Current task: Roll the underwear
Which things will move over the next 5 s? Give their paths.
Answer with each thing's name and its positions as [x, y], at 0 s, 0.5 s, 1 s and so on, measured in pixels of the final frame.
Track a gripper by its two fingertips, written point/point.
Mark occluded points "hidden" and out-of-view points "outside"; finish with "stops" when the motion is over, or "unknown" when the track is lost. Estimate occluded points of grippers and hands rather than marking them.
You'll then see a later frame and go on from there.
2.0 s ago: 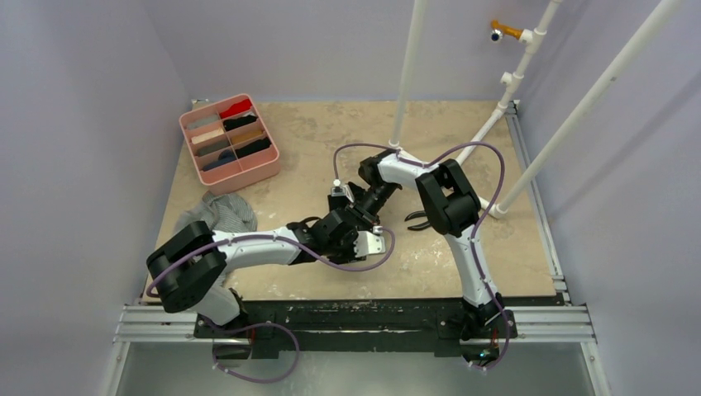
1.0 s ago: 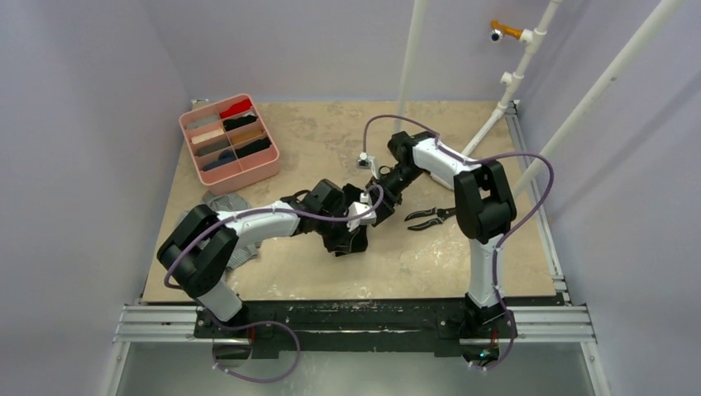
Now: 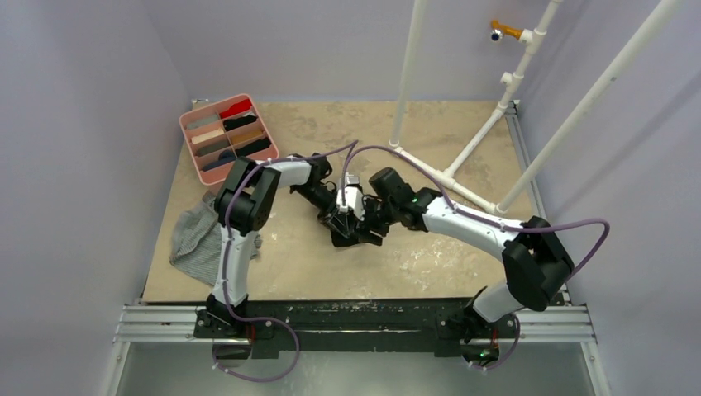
black underwear: [350, 221] [350, 221] [350, 221] [350, 221] [347, 228] [346, 230] [346, 230] [348, 230] [352, 234] stops
robot's left gripper: [349, 237]/[349, 237] [349, 237]/[349, 237] [349, 237]/[349, 237] [342, 235]/[347, 233] [315, 220]/[323, 220] [296, 220]/[304, 230] [330, 228]/[335, 248] [340, 233]/[343, 254] [347, 237]/[352, 257] [352, 254]/[352, 255] [353, 254]/[354, 255]
robot's right gripper: [359, 240]/[361, 223] [356, 242]/[356, 225] [355, 240]/[355, 232] [353, 245]/[352, 244] [353, 252]/[353, 251] [348, 248]/[348, 248] [350, 248]/[350, 248] [351, 249]/[351, 248] [360, 253]/[360, 253] [363, 253]/[363, 252] [371, 234]/[372, 231]

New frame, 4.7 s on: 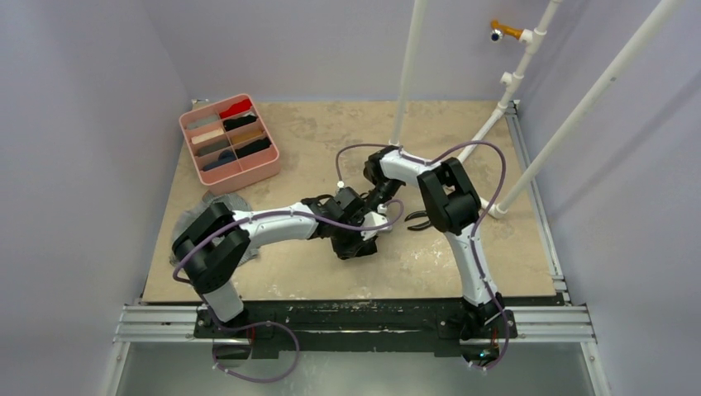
black underwear: [357, 234] [357, 234] [356, 227] [355, 222] [355, 222] [355, 222] [352, 229] [348, 240] [343, 254] [343, 263] [356, 262]
robot's left gripper: [353, 254]/[353, 254] [353, 253]/[353, 253] [352, 248]/[352, 249] [352, 239]/[352, 239] [351, 239]/[352, 239] [351, 239]/[351, 238] [344, 236]/[349, 234] [314, 223]/[322, 223] [275, 218]/[286, 221] [262, 222]/[274, 228] [259, 217]/[272, 223]
robot's right gripper: [365, 249]/[366, 247] [379, 229]/[380, 226] [384, 223]/[387, 217] [368, 240]/[371, 222] [361, 248]/[360, 228] [359, 237]/[358, 229] [356, 240]/[356, 239] [352, 254]/[352, 253] [347, 264]/[347, 264] [351, 276]/[351, 275] [365, 274]/[365, 274]

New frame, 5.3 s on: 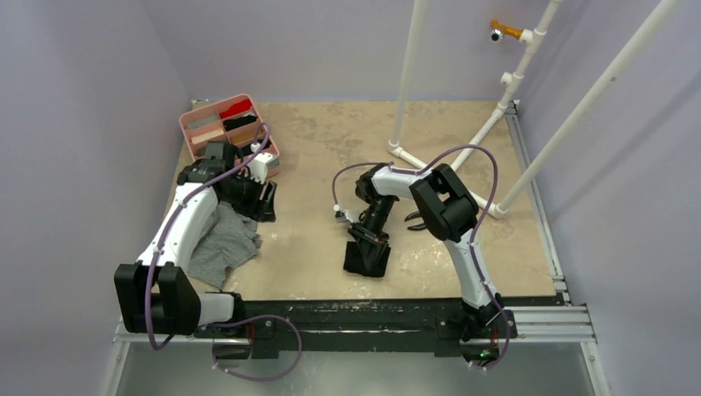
black underwear: [367, 258] [369, 249] [370, 249] [372, 249] [374, 248] [378, 246] [379, 243] [379, 240] [378, 237] [375, 234] [372, 233]
robot's left gripper: [262, 213]/[275, 219] [318, 223]/[324, 236] [358, 240]/[360, 257] [362, 245]/[364, 262] [366, 254]/[367, 258] [371, 253]/[371, 255] [374, 250]/[374, 251] [374, 249]/[374, 250] [369, 245]/[370, 246] [367, 242]/[367, 243] [363, 241]/[364, 241]
robot's right gripper: [370, 269]/[371, 269] [375, 260]/[375, 260] [376, 259]/[376, 259] [377, 259]/[377, 259] [378, 259]/[378, 259] [382, 252]/[385, 249] [385, 244]/[388, 241] [390, 232]/[393, 229] [399, 214]/[402, 209] [403, 219]/[407, 213] [397, 225]/[401, 213]

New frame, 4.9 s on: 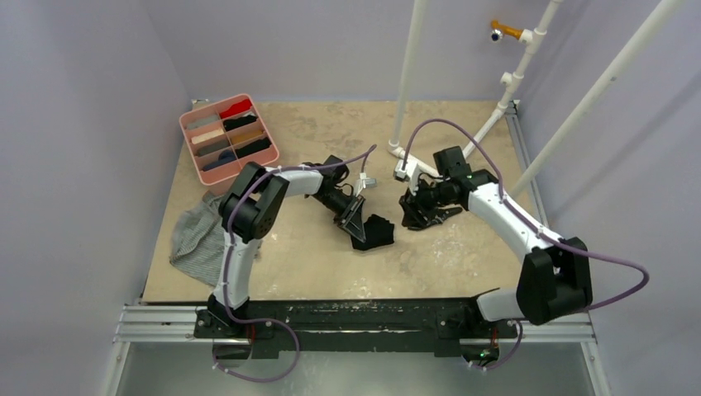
black underwear: [372, 233] [372, 233] [372, 233] [372, 233] [368, 236] [364, 238] [363, 240] [363, 243] [364, 246] stops
robot's left gripper: [364, 241]/[364, 241] [363, 241]/[363, 241] [361, 244]/[361, 244] [360, 245]/[361, 244] [355, 243]/[361, 240] [334, 228]/[343, 226] [298, 215]/[307, 214] [300, 216]/[309, 227] [340, 232]/[344, 250] [359, 240]/[360, 264] [362, 252]/[362, 256]
robot's right gripper: [401, 224]/[405, 213] [378, 236]/[380, 221] [376, 247]/[376, 231] [373, 248]/[373, 241] [371, 250]/[371, 246] [367, 252]/[367, 247] [367, 248]/[367, 244] [368, 248]/[368, 246] [370, 259]/[370, 258] stops

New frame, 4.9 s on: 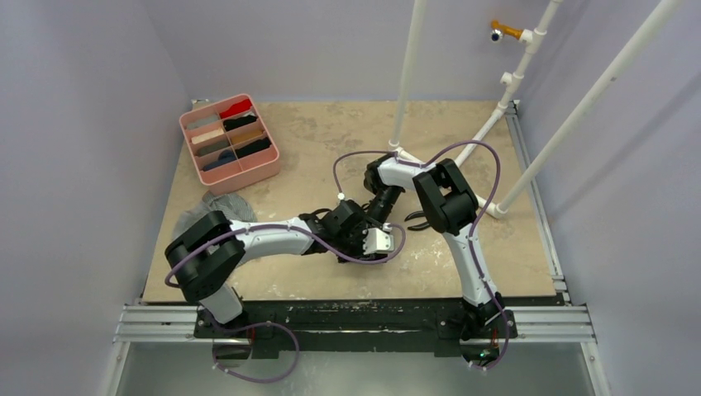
black underwear: [366, 247] [375, 246] [379, 239] [379, 237] [375, 234] stops
robot's left gripper: [360, 250]/[360, 258] [370, 250]/[370, 254] [377, 242]/[378, 247] [377, 240]/[377, 245] [368, 234]/[369, 238] stops
robot's right gripper: [371, 260]/[372, 259] [381, 256]/[383, 253] [391, 239]/[394, 236] [400, 228]/[403, 226] [415, 206]/[419, 199] [418, 224]/[423, 213] [394, 235]/[397, 219] [385, 237]/[388, 216] [381, 242]/[383, 221] [380, 240]/[381, 221] [379, 233]/[379, 231]

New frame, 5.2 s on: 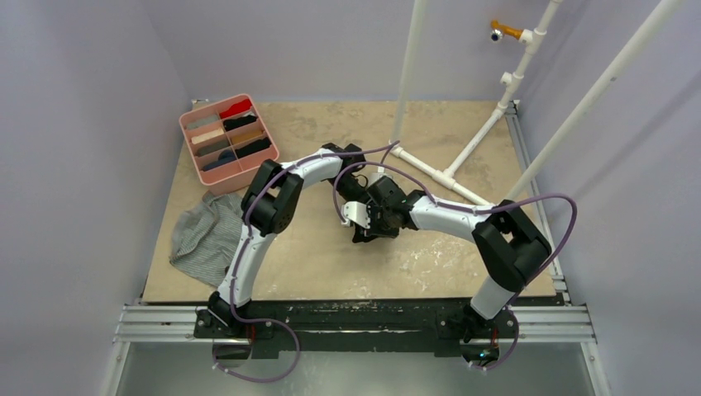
black underwear: [375, 231] [376, 235] [378, 240] [380, 237] [381, 230] [382, 223] [388, 214] [398, 205] [380, 205] [354, 207] [328, 209]
pink divided organizer box: [229, 143] [229, 143] [229, 143] [229, 143] [229, 143] [229, 143] [252, 160] [284, 181] [297, 187] [302, 190] [307, 192]
grey cloth: [211, 240] [211, 240] [211, 240] [212, 239] [213, 239] [215, 238] [221, 253] [229, 266] [232, 265] stops
robot's left gripper: [367, 233]/[369, 234] [360, 229]/[367, 231] [344, 219]/[353, 223] [311, 185]/[322, 194] [267, 164]/[284, 178] [263, 160]/[275, 172] [281, 170]/[282, 171] [335, 209]/[335, 210] [335, 235]/[339, 247] [300, 202]/[309, 215] [261, 184]/[277, 191]
robot's right gripper: [379, 234]/[379, 230] [378, 240]/[378, 235] [384, 246]/[384, 241] [384, 236]/[385, 231] [385, 228]/[386, 223] [388, 226]/[389, 221] [392, 220]/[394, 216] [406, 208]/[408, 204] [413, 212]/[415, 207] [383, 204]/[384, 199] [339, 206]/[339, 201]

